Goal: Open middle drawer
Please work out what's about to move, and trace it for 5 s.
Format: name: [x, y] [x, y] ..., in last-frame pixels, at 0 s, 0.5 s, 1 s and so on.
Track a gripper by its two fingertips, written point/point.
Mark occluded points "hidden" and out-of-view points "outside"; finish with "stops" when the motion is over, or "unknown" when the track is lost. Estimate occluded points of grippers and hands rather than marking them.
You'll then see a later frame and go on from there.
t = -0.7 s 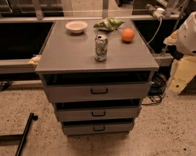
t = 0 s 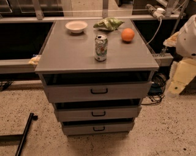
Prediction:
robot gripper: [164, 44]/[170, 96] [151, 61]/[154, 110] [137, 83]/[138, 126] [134, 85]/[135, 129] [127, 90]/[130, 132] [119, 97]/[125, 135] [111, 103]/[119, 137] [113, 104]/[121, 137] [116, 105]/[123, 137] [119, 105]/[125, 136] [120, 104]/[126, 134]

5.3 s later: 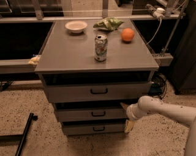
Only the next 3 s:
gray drawer with black handle: [98, 112] [98, 112] [98, 112] [98, 112] [98, 113] [98, 115] [98, 118]
robot gripper: [120, 103]/[126, 133] [121, 102]/[126, 130] [120, 103]/[126, 131] [120, 104]/[126, 132] [121, 105]/[127, 133] [122, 107]/[129, 136] [124, 110]/[132, 140]

